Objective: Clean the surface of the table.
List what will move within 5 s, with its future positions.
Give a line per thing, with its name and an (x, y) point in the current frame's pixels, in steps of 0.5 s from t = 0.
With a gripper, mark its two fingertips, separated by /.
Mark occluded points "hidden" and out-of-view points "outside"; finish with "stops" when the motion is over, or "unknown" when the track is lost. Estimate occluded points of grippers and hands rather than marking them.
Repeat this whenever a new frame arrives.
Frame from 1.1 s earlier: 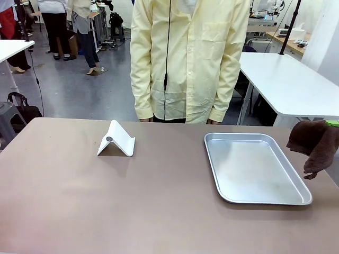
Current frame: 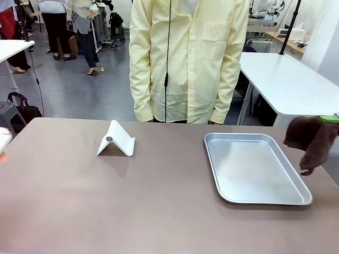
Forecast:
pink lint roller with black handle: (2, 143) (29, 116) (77, 108) (99, 109) (105, 113) (109, 118) (114, 123) (118, 126) (119, 129) (119, 131) (119, 131)
brown cloth: (311, 141) (251, 136) (203, 149) (182, 163) (180, 164) (181, 162) (182, 160) (181, 161) stops
robot's left gripper: outside outside (59, 96)/(58, 103) (87, 100)/(85, 105) (95, 102)/(92, 107) (94, 102)/(91, 107) (103, 112)/(100, 116) (110, 117)/(106, 120) (111, 120)/(107, 123) (112, 122)/(108, 125) (112, 123)/(108, 126)
robot's right gripper: (321, 123)/(322, 121) (255, 117)/(256, 115) (202, 132)/(202, 130) (180, 150)/(180, 148) (179, 145)/(179, 144) (179, 146)/(178, 145) (182, 140)/(182, 139) (181, 144)/(180, 143) stops

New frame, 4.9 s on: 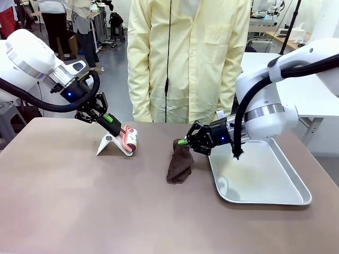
brown cloth: (180, 162) (180, 162) (181, 162) (181, 163) (182, 164) (184, 165) (186, 166) (189, 167) stops
robot's left gripper: (112, 123)/(108, 126) (113, 123)/(108, 126) (114, 123)/(109, 126) (117, 119)/(100, 128) (113, 120)/(97, 128) (111, 111)/(91, 122) (94, 107)/(77, 121) (62, 111)/(49, 129) (22, 130)/(19, 152) (20, 124)/(23, 149) (21, 122)/(26, 147)
robot's right gripper: (179, 146)/(178, 144) (180, 146)/(179, 145) (179, 147)/(179, 146) (185, 154)/(178, 138) (188, 157)/(179, 136) (188, 158)/(180, 136) (194, 154)/(182, 135) (210, 150)/(188, 134) (240, 175)/(225, 149) (301, 170)/(309, 136) (302, 177)/(312, 144)

